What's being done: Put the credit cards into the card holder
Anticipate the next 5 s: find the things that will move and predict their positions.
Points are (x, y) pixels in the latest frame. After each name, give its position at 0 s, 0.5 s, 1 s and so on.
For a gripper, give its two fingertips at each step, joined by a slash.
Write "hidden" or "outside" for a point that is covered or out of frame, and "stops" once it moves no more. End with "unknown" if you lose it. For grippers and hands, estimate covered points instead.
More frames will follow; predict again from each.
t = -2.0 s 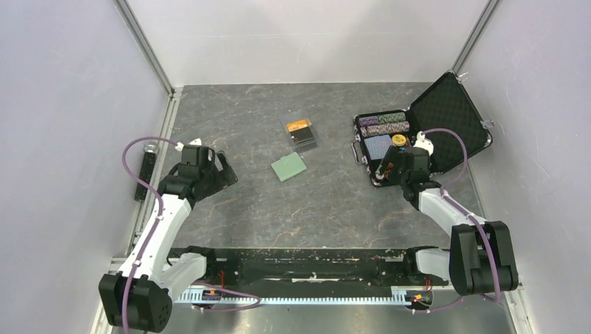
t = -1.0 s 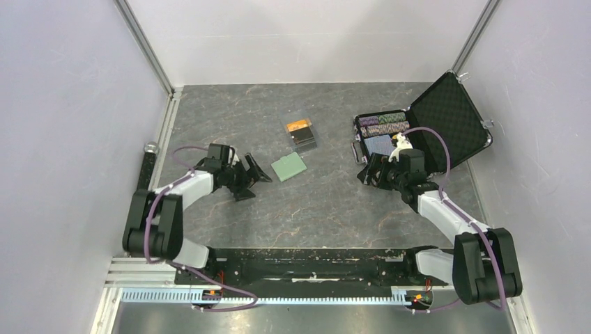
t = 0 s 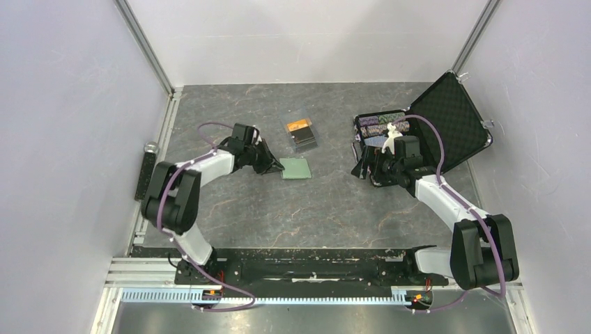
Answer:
green card holder: (295, 168) (290, 179) (297, 166) (301, 162) (297, 163) (296, 164) (298, 167) (293, 163) (278, 154) (267, 158) (252, 167)
robot's left gripper: (283, 168)/(283, 168) (280, 177)/(280, 177) (285, 166)/(285, 166) (288, 161)/(288, 161) (283, 165)/(288, 160) (274, 176)/(285, 165) (285, 168)/(287, 166) (285, 158)/(285, 158) (267, 152)/(267, 152) (257, 165)/(257, 165) (252, 168)/(252, 168)
robot's right gripper: (352, 172)/(373, 174) (328, 178)/(344, 180) (316, 176)/(327, 181) (305, 165)/(310, 170) (303, 162)/(303, 162) (304, 163)/(304, 163) (304, 166)/(305, 166) (302, 163)/(311, 164) (305, 160)/(318, 161) (288, 161)/(300, 166) (257, 155)/(265, 164)

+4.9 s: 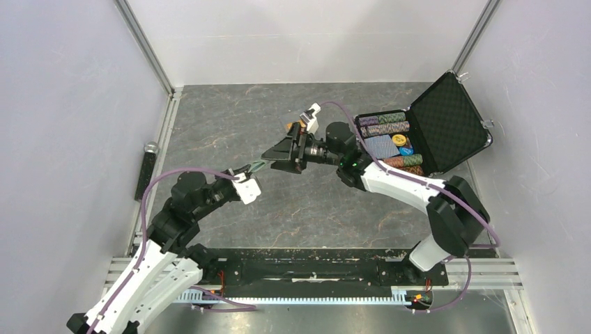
green card holder: (252, 168) (254, 166) (273, 163) (316, 163) (326, 174) (317, 175) (312, 169) (302, 163) (285, 166) (277, 168) (274, 167)
robot's left gripper: (252, 167)/(252, 167) (251, 169)/(252, 172) (260, 170)/(267, 198) (276, 186)/(289, 207) (296, 182)/(311, 186) (303, 186)/(313, 185) (303, 183)/(303, 183) (296, 177)/(296, 177) (275, 179)/(275, 179) (272, 181)/(272, 181) (271, 180)/(271, 180)
robot's right gripper: (262, 156)/(271, 165) (253, 160)/(254, 162) (275, 159)/(276, 160) (319, 159)/(320, 159) (326, 171)/(327, 170) (315, 174)/(316, 174) (309, 166)/(309, 166) (305, 159)/(321, 160) (274, 161)/(296, 158) (272, 162)/(290, 158) (277, 169)/(294, 165)

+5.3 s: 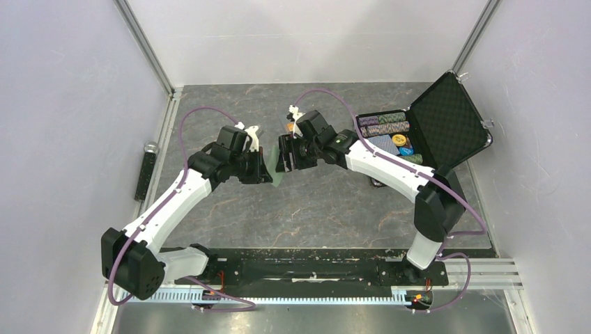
green card holder: (274, 166) (277, 166) (279, 166) (280, 166) (281, 167) (282, 168) (285, 173) (288, 178) (289, 182) (288, 185) (289, 190)
robot's left gripper: (271, 180)/(271, 180) (272, 180)/(272, 180) (272, 180)/(272, 180) (275, 180)/(275, 180) (275, 181)/(275, 181) (275, 181)/(275, 181) (249, 167)/(273, 168) (252, 162)/(273, 176) (269, 161)/(285, 178) (273, 162)/(289, 178) (275, 163)/(289, 180)
robot's right gripper: (278, 169)/(293, 166) (281, 167)/(289, 165) (310, 169)/(314, 168) (308, 166)/(323, 165) (292, 172)/(300, 172) (292, 171)/(292, 171) (293, 161)/(293, 161) (290, 168)/(290, 168) (289, 170)/(289, 170) stops

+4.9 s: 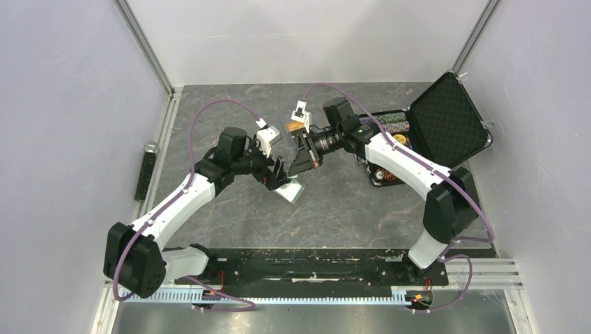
green card holder: (289, 188) (289, 193) (290, 196) (290, 198) (291, 198) (298, 197) (304, 197) (303, 191) (304, 181) (304, 176) (303, 175)
robot's left gripper: (275, 163)/(290, 179) (276, 159)/(285, 183) (285, 168)/(285, 196) (290, 183)/(289, 193) (289, 188)/(289, 188) (296, 186)/(296, 186) (299, 184)/(299, 184) (280, 154)/(293, 176) (263, 161)/(284, 171) (284, 184)/(296, 188) (290, 182)/(298, 183)
robot's right gripper: (288, 173)/(288, 173) (290, 177)/(290, 177) (293, 181)/(293, 181) (293, 182)/(293, 182) (295, 175)/(301, 169) (308, 169)/(316, 159) (299, 181)/(303, 175) (300, 175)/(300, 175) (302, 160)/(302, 160) stops

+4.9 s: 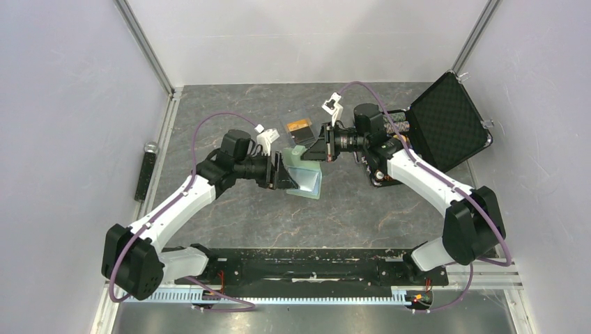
green card holder: (303, 173) (304, 180) (304, 182) (303, 184) (301, 184) (300, 185) (296, 183) (295, 193) (296, 197) (316, 213) (322, 219)
robot's left gripper: (289, 184)/(298, 186) (292, 174)/(302, 177) (295, 169)/(303, 174) (282, 166)/(297, 172) (286, 166)/(293, 172) (291, 169)/(291, 169) (288, 170)/(288, 170) (288, 179)/(288, 179) (276, 173)/(286, 174) (268, 177)/(281, 176) (275, 190)/(287, 190)
robot's right gripper: (302, 156)/(302, 156) (302, 162)/(302, 162) (302, 164)/(302, 164) (301, 166)/(301, 166) (299, 168)/(299, 168) (301, 165)/(302, 166) (318, 165)/(327, 163) (295, 177)/(301, 172) (297, 182)/(297, 182) (330, 210)/(330, 211) (332, 189)/(348, 195)

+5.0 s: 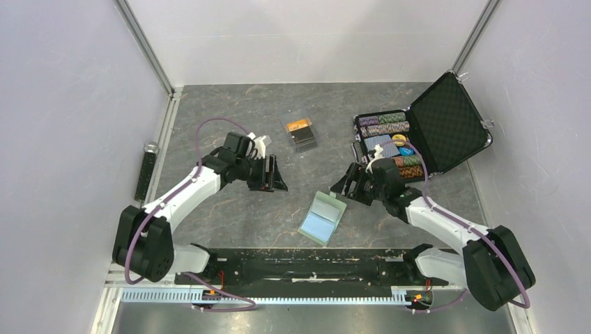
green card holder: (322, 219) (322, 219) (322, 219) (322, 219) (322, 219) (322, 218) (322, 211) (321, 204) (320, 199) (321, 200) (324, 206)
robot's left gripper: (274, 190)/(287, 189) (297, 203)/(303, 203) (317, 209)/(320, 208) (318, 198)/(326, 197) (305, 198)/(315, 197) (302, 204)/(312, 202) (297, 209)/(307, 206) (294, 202)/(304, 200) (310, 200)/(316, 199) (318, 201)/(319, 201) (328, 204)/(328, 204)
robot's right gripper: (332, 189)/(347, 195) (329, 194)/(330, 194) (320, 216)/(320, 216) (320, 213)/(320, 213) (320, 224)/(320, 224) (319, 235)/(319, 235) (322, 201)/(322, 201) (319, 193)/(319, 193) (325, 198)/(325, 198) (327, 207)/(327, 207) (331, 212)/(331, 212)

